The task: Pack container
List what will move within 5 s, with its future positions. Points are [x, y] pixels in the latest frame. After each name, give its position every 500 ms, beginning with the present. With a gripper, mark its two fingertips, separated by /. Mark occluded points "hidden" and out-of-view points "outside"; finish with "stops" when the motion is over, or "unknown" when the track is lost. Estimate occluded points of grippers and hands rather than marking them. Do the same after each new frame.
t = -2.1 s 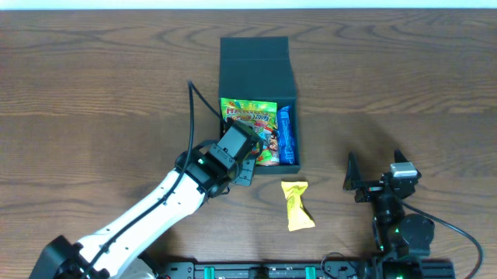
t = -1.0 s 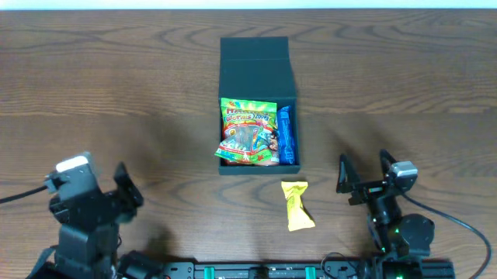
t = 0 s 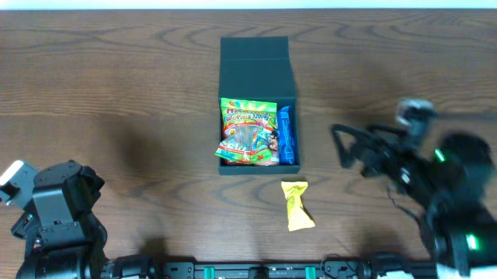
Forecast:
robot's right gripper: [328, 125]/[361, 125] [216, 164]/[248, 148] [248, 153]/[275, 163] [259, 147]/[281, 156] [263, 153]/[273, 158] [268, 154]/[268, 154] [271, 151]/[279, 154] [246, 151]/[246, 151] [223, 160]/[223, 160] [223, 163]/[223, 163] [226, 151]/[226, 151]

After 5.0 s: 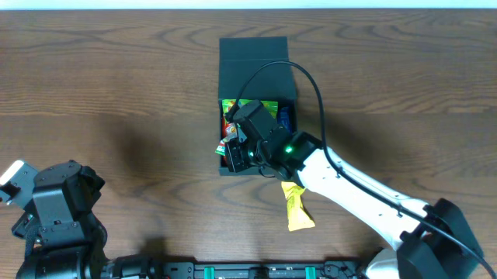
yellow snack packet: [297, 206] [297, 206] [297, 206] [297, 206] [297, 206] [297, 206] [297, 206] [297, 206] [297, 206] [296, 205] [289, 199]
robot's right gripper: [226, 151]/[226, 151] [226, 150]/[226, 150] [236, 158]/[236, 158] [258, 127]/[258, 127] [266, 111]/[266, 111] [279, 115]/[279, 115] [316, 180]/[318, 179] [301, 219]/[318, 216] [286, 213]/[306, 209] [289, 213]/[300, 211] [281, 207]/[290, 205]

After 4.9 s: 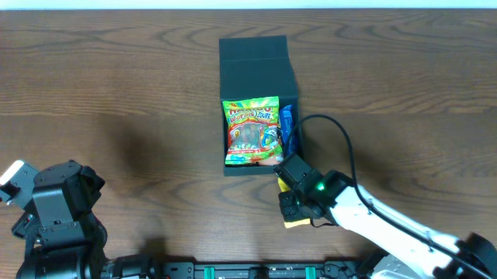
yellow snack packet: [294, 202] [273, 185] [283, 152] [293, 149] [295, 149] [294, 146] [292, 143] [289, 141] stops
robot's right gripper: [286, 209]/[295, 207] [265, 191]/[274, 188] [283, 145]/[292, 144] [282, 143]/[292, 142] [291, 143]/[303, 141] [290, 148]/[301, 146] [292, 140]/[292, 140] [286, 136]/[287, 136] [291, 131]/[291, 131] [289, 136]/[289, 136] [294, 128]/[294, 128]

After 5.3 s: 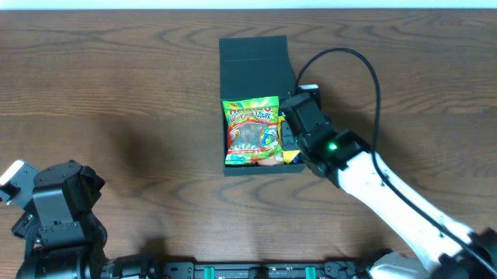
robot's right gripper: [297, 122]/[297, 122] [290, 126]/[290, 126] [304, 123]/[304, 123] [289, 148]/[289, 148] [285, 148]/[285, 148] [295, 144]/[295, 144] [294, 145]/[294, 145] [291, 144]/[291, 144] [304, 110]/[308, 110] [341, 84]/[356, 91] [309, 106]/[318, 111]

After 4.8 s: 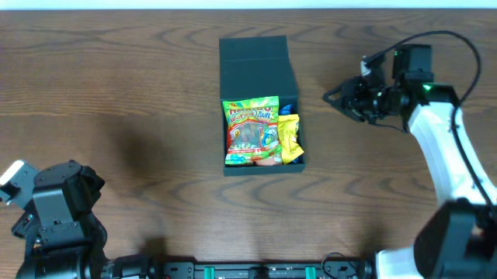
dark green box with hinged lid: [259, 108] [259, 108] [259, 108] [260, 110] [259, 122] [255, 145] [259, 150] stops
green Haribo candy bag: [252, 131] [252, 131] [252, 131] [253, 133] [255, 148] [246, 172] [249, 177] stops
yellow snack packet: [290, 139] [290, 139] [290, 139] [291, 141] [293, 154] [285, 183] [287, 188] stops
blue snack packet: [289, 135] [289, 135] [289, 135] [290, 137] [292, 149] [285, 178] [287, 183] stops
robot's right gripper: [323, 97]/[331, 103] [305, 109]/[314, 112] [295, 102]/[306, 103] [296, 109]/[298, 109] [297, 120]/[297, 120] [293, 150]/[293, 150] [292, 153]/[298, 153] [331, 126]/[331, 126] [313, 125]/[313, 125] [310, 131]/[310, 131] [300, 130]/[300, 130]

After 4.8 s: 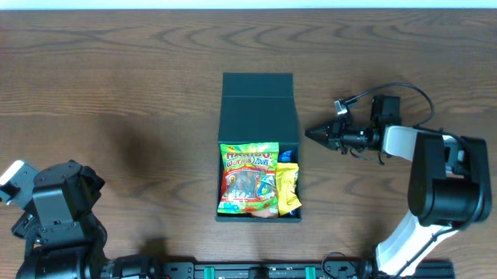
dark green box with hinged lid: [259, 150] [259, 150] [254, 144] [255, 155] [259, 178] [260, 180] [259, 179] [255, 178] [250, 176] [252, 163] [251, 154]
robot's right gripper: [306, 132]/[306, 132] [291, 124]/[291, 124] [281, 93]/[281, 93] [280, 78]/[280, 78] [301, 95]/[301, 95] [300, 144]/[300, 144] [270, 198]/[270, 198] [261, 213]/[261, 213] [250, 221]/[250, 221] [261, 200]/[261, 200] [250, 191]/[250, 191]

